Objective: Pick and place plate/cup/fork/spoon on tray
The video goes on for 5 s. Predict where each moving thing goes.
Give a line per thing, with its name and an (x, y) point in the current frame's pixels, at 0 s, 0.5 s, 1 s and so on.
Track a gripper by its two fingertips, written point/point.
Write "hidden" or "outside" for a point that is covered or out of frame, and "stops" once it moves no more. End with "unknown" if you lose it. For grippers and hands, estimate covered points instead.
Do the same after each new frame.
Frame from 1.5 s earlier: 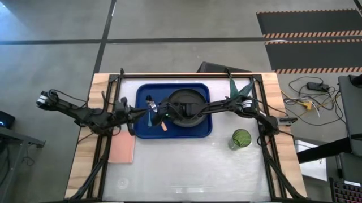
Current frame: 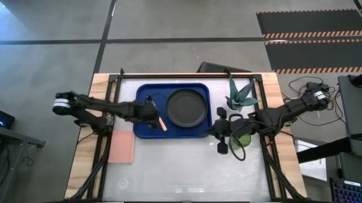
robot's left gripper: (151, 115)/(151, 115) (152, 107)/(152, 107) (155, 105)/(155, 105) (157, 104)/(157, 104) (155, 105)/(155, 105) (155, 105)/(155, 105) (156, 105)/(156, 105) (159, 103)/(159, 103) (166, 119)/(166, 119) (169, 129)/(169, 129) (169, 130)/(169, 130)

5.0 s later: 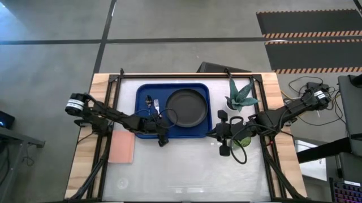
robot's left gripper: (169, 130)/(169, 130) (166, 130)/(166, 130) (166, 125)/(166, 125) (159, 103)/(159, 103) (160, 101)/(160, 101) stops

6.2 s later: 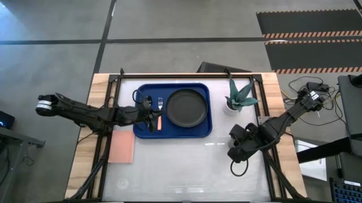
green translucent cup: (240, 140) (240, 140) (240, 140) (236, 141) (221, 139) (197, 118) (179, 95) (168, 83) (165, 82) (165, 84) (166, 85)
robot's left gripper: (163, 111)/(163, 111) (163, 111)/(163, 111) (163, 111)/(163, 111) (163, 111)/(163, 111) (159, 103)/(159, 103) (149, 95)/(149, 95) (144, 94)/(144, 94) (139, 94)/(139, 94) stops
robot's right gripper: (234, 146)/(234, 146) (232, 145)/(236, 140) (233, 146)/(235, 143) (233, 149)/(233, 149) (220, 148)/(220, 148) (194, 130)/(194, 130) (177, 101)/(177, 101) (169, 84)/(169, 84) (166, 85)/(166, 85) (167, 90)/(167, 90) (167, 90)/(167, 90)

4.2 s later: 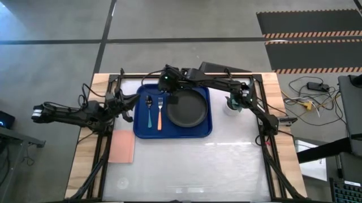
robot's left gripper: (139, 94)/(139, 94) (139, 94)/(139, 94) (139, 93)/(139, 93) (139, 94)/(139, 94) (139, 94)/(139, 94) (139, 93)/(139, 93) (139, 93)/(139, 93) (139, 94)/(139, 94) (141, 95)/(141, 95) (146, 103)/(146, 103) (152, 118)/(152, 118)
robot's right gripper: (166, 86)/(166, 86) (167, 90)/(167, 90) (167, 90)/(167, 90) (167, 91)/(167, 90) (166, 90)/(166, 86) (164, 89)/(164, 85) (162, 88)/(163, 83) (164, 89)/(165, 84) (172, 122)/(172, 118) (183, 143)/(183, 140) (199, 139)/(199, 137)

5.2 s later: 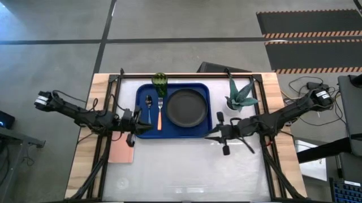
robot's left gripper: (152, 124)/(152, 124) (150, 128)/(150, 128) (151, 122)/(151, 122) (146, 122)/(146, 122) (140, 121)/(140, 121) (141, 121)/(141, 121) (144, 124)/(144, 124) (146, 125)/(146, 125) (148, 126)/(148, 126) (149, 128)/(149, 128) (151, 129)/(151, 129)
robot's right gripper: (203, 137)/(203, 135) (216, 130)/(216, 128) (221, 119)/(221, 117) (226, 115)/(226, 114) (233, 114)/(233, 112) (235, 115)/(235, 113) (230, 115)/(230, 114) stops

